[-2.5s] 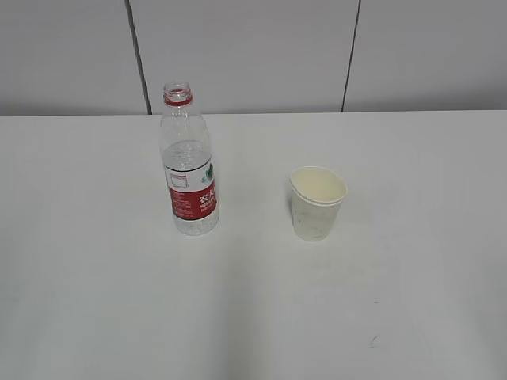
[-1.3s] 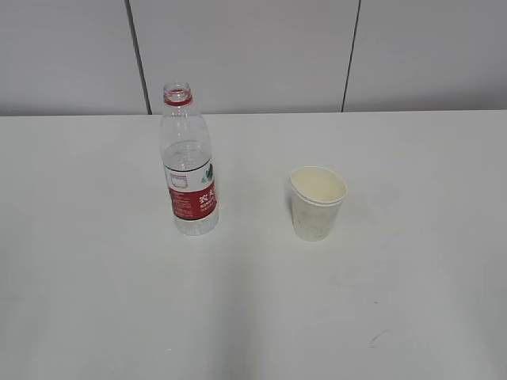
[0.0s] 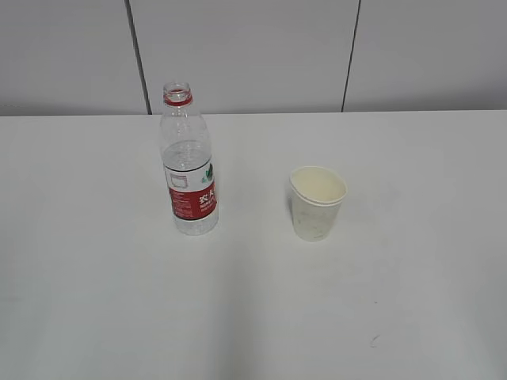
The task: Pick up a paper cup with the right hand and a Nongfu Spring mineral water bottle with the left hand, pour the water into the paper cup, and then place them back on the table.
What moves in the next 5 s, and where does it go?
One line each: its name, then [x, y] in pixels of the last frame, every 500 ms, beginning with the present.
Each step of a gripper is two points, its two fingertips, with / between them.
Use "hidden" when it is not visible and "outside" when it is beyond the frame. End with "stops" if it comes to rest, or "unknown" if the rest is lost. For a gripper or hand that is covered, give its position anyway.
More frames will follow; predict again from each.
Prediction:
robot's left gripper: outside outside outside outside outside outside outside outside outside/[15, 135] [30, 176]/[65, 182] [51, 187]/[84, 196]
robot's right gripper: outside outside outside outside outside outside outside outside [465, 157]/outside [386, 204]/[425, 183] [340, 224]/[370, 202]

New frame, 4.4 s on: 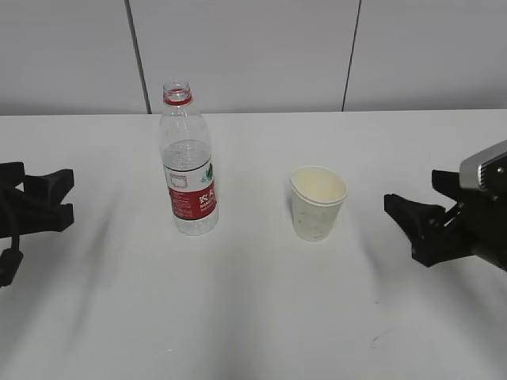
clear water bottle with red label: [188, 163] [188, 163] [188, 163] [188, 163] [188, 163] [188, 163] [188, 163] [187, 161] [183, 152] [171, 106] [168, 99]
white paper cup: [317, 203] [317, 203] [317, 203] [316, 200] [316, 199] [316, 200] [316, 200] [315, 201] [309, 199] [293, 188] [274, 176]
robot's left gripper: [25, 171]/[61, 176] [50, 187]/[83, 195] [58, 190]/[89, 199] [74, 192]/[105, 203] [110, 209]/[140, 222] [143, 200]/[174, 216] [178, 179]/[205, 193] [184, 178]/[205, 189] [177, 174]/[195, 186] [150, 113]/[169, 131] [150, 109]/[167, 130]
robot's right gripper: [393, 196]/[434, 176] [345, 223]/[376, 202] [317, 234]/[342, 211] [302, 225]/[324, 203] [299, 221]/[319, 200] [300, 220]/[318, 201] [300, 220]/[317, 201] [298, 222]/[316, 202] [295, 216]/[312, 196] [284, 202]/[299, 181] [247, 196]/[262, 175]

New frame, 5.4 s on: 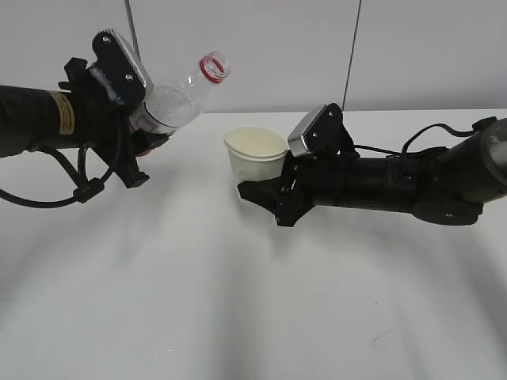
clear water bottle with red label: [168, 108] [164, 109] [167, 107] [166, 110] [167, 115] [172, 120] [169, 120] [169, 121] [173, 118] [188, 100] [184, 116]
white paper cup: [256, 165] [253, 167] [252, 166] [251, 169] [251, 175] [250, 179] [248, 184] [248, 186] [249, 182] [255, 159] [291, 141]
robot's left gripper: [148, 113]/[161, 136] [141, 103]/[150, 128] [151, 99]/[155, 126] [147, 95]/[147, 123] [148, 93]/[146, 120] [156, 93]/[152, 121] [153, 91]/[147, 118] [152, 91]/[147, 117] [152, 91]/[149, 118] [164, 99]/[176, 123] [175, 127]/[195, 138]
robot's right gripper: [243, 188]/[260, 166] [240, 189]/[257, 168] [239, 186]/[255, 165] [239, 190]/[255, 168] [240, 198]/[255, 175] [240, 202]/[254, 178] [239, 208]/[253, 184] [240, 209]/[253, 184] [240, 206]/[253, 182] [240, 180]/[256, 158] [268, 150]/[288, 134]

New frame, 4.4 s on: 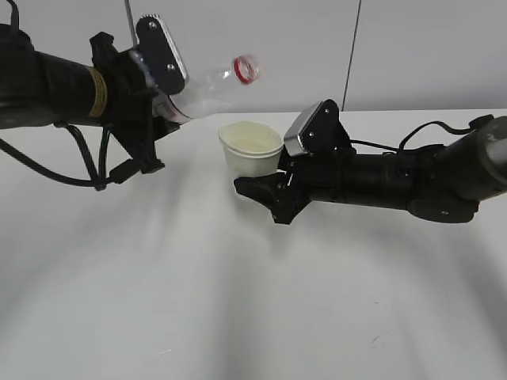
clear water bottle with red label: [189, 98] [185, 114] [182, 129] [187, 137] [188, 145] [189, 153] stops
white paper cup: [251, 161] [287, 143] [318, 132] [322, 154] [322, 163] [322, 171] stops
robot's left gripper: [162, 99]/[173, 124] [176, 124]/[196, 137] [175, 147]/[196, 156] [185, 156]/[204, 165] [188, 171]/[207, 178] [184, 172]/[211, 183] [114, 192]/[150, 201] [13, 173]/[53, 176] outside/[20, 139] outside outside
robot's right gripper: [239, 182]/[255, 160] [262, 152]/[282, 136] [300, 152]/[320, 136] [303, 175]/[323, 160] [305, 185]/[326, 171] [302, 192]/[331, 172] [354, 194]/[391, 183] [434, 163]/[473, 161] outside outside outside

